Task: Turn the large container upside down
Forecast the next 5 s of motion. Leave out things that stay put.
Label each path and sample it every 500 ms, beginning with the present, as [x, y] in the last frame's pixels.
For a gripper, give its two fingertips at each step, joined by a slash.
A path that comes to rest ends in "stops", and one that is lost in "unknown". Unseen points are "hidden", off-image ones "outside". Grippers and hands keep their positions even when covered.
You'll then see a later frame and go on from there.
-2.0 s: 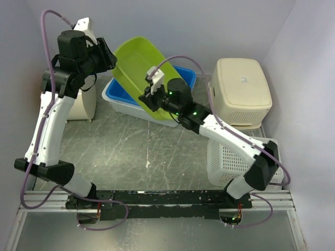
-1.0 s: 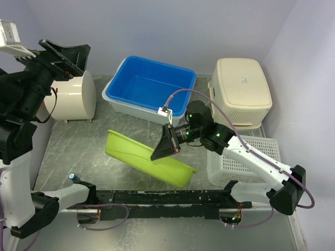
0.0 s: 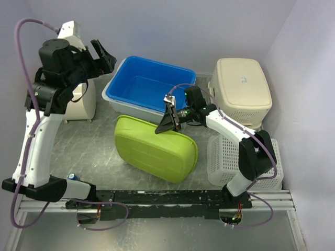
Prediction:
lime green tub: [155, 149] [135, 178] [133, 179] [133, 179] [133, 179] [132, 178] [125, 171] [122, 169] [124, 170] [129, 173] [130, 175]
cream cylindrical bin: [70, 95] [70, 95] [70, 95] [70, 93] [71, 84] [72, 78] stops
robot's left gripper: [95, 63]/[116, 59] [98, 74]/[118, 70] [86, 80]/[106, 74] [68, 110]/[83, 100] [78, 94]/[91, 85] [88, 83]/[104, 77] [92, 113]/[109, 107] [92, 131]/[109, 126] [101, 138]/[117, 131] [124, 133]/[136, 127] [111, 121]/[126, 117]
robot's right gripper: [156, 133]/[158, 137] [155, 127]/[163, 129] [164, 135]/[174, 135] [177, 138]/[188, 137] [177, 164]/[187, 161] [168, 189]/[177, 182] [153, 174]/[164, 167] [161, 174]/[172, 167] [152, 171]/[164, 167] [156, 167]/[167, 162] [165, 184]/[175, 176]

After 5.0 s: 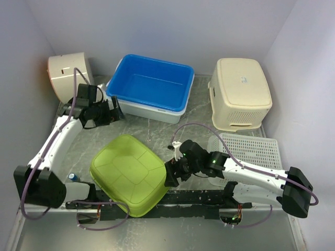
lime green tub: [130, 175] [131, 175] [131, 174] [140, 166] [135, 159] [125, 155] [114, 153] [100, 150] [86, 149] [75, 149] [68, 150]
small blue-capped bottle: [73, 178] [73, 178] [73, 178] [73, 178] [73, 178] [73, 178] [71, 179] [66, 182] hidden hidden hidden
robot's left gripper: [110, 123]/[125, 118] [92, 156]/[109, 145] [92, 169]/[107, 156] [107, 156]/[120, 144] [115, 134]/[128, 123] [88, 126]/[101, 115] [82, 119]/[97, 108] [80, 114]/[95, 104] [81, 118]/[97, 108] [81, 117]/[97, 107] [80, 103]/[95, 93]
robot's right gripper: [165, 184]/[175, 176] [163, 189]/[173, 181] [158, 174]/[169, 167] [163, 158]/[174, 155] [157, 166]/[168, 166] [137, 160]/[148, 158] [138, 149]/[150, 147] [116, 148]/[127, 145] [104, 145]/[114, 141] [92, 146]/[100, 144] [93, 148]/[102, 145]

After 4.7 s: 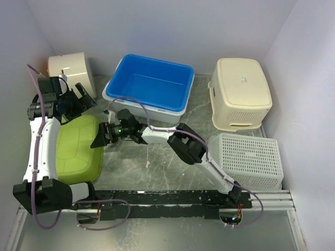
blue tub: [150, 84] [150, 84] [150, 84] [150, 84] [150, 84] [150, 84] [151, 83] [154, 83] [155, 87] [153, 111] [152, 153]
large white tub: [148, 91] [148, 91] [148, 91] [148, 91] [148, 91] [148, 91] [151, 91] [158, 96] [163, 98] stops
robot's left gripper: [81, 114]/[96, 104] [79, 93]/[94, 84] [81, 86]/[95, 78] [114, 118]/[128, 113] [100, 127]/[115, 119] [102, 127]/[116, 120] [103, 129]/[118, 121] [100, 114]/[115, 107] [89, 92]/[106, 86] [61, 74]/[80, 66] [53, 77]/[72, 67]
robot's right gripper: [91, 147]/[100, 144] [85, 150]/[93, 146] [105, 129]/[116, 123] [147, 83]/[161, 72] [145, 101]/[152, 89] [146, 108]/[152, 97] [147, 97]/[148, 96] [159, 60]/[161, 59] [166, 65]/[168, 64] [170, 81]/[171, 80] [162, 132]/[162, 132]

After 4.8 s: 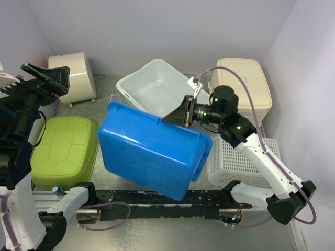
blue tub: [154, 150] [150, 161] [142, 159] [143, 155] [143, 153] [143, 153] [142, 153] [142, 156] stops
large white tub: [164, 97] [164, 97] [164, 97] [164, 97] [164, 97] [164, 97] [164, 93] [170, 84] [175, 80] [178, 93] [178, 93]
robot's left gripper: [47, 75]/[67, 65] [65, 81]/[83, 71] [83, 93]/[99, 83] [87, 91]/[102, 83] [105, 96]/[119, 90] [110, 99]/[124, 94] [110, 99]/[124, 93] [113, 99]/[127, 93] [115, 100]/[129, 95] [116, 101]/[129, 96] [113, 100]/[126, 94]
robot's right gripper: [162, 119]/[163, 118] [159, 133]/[160, 133] [155, 127]/[160, 127] [153, 109]/[164, 106] [170, 86]/[185, 81] [183, 88]/[194, 79] [188, 81]/[190, 80] [191, 59]/[193, 56] [189, 61]/[193, 56] [184, 67]/[200, 57] [156, 71]/[174, 65]

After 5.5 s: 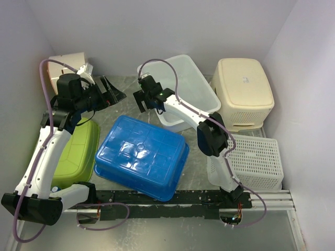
large white tub: [178, 93] [174, 92] [155, 91] [145, 87] [147, 87] [148, 85] [152, 88] [154, 86] [159, 87] [166, 87] [167, 86]
robot's left gripper: [111, 101]/[125, 95] [111, 102]/[125, 96] [105, 97]/[120, 91] [100, 91]/[116, 87] [102, 93]/[118, 89] [103, 93]/[118, 89] [102, 93]/[118, 89] [102, 93]/[118, 89] [104, 94]/[119, 90] [117, 98]/[130, 93] [121, 97]/[134, 93]
robot's right gripper: [143, 107]/[158, 100] [149, 101]/[152, 100] [148, 87]/[151, 86] [155, 79]/[155, 79] [156, 76]/[156, 78] [157, 71]/[157, 73] [159, 70]/[159, 72] [162, 65]/[162, 68] [165, 69]/[165, 72] [179, 64]/[179, 69] [177, 62]/[179, 73]

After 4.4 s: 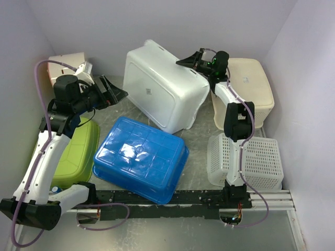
large white tub: [165, 87] [166, 86] [167, 85] [165, 86] [161, 88] [160, 85] [163, 81] [168, 83] [175, 87] [181, 92] [186, 95]
robot's left gripper: [113, 98]/[127, 93] [120, 96]/[133, 92] [123, 98]/[136, 94] [132, 101]/[145, 98] [140, 105]/[153, 102] [139, 104]/[152, 102] [139, 104]/[153, 102] [139, 104]/[153, 102] [139, 104]/[153, 102] [144, 105]/[158, 101] [153, 102]/[166, 99]
robot's right gripper: [176, 64]/[175, 68] [178, 62]/[178, 72] [180, 64]/[187, 73] [177, 64]/[192, 65] [171, 63]/[189, 56] [181, 61]/[199, 55] [180, 61]/[199, 54] [188, 64]/[207, 59] [181, 61]/[199, 57] [189, 74]/[206, 74] [196, 81]/[213, 83]

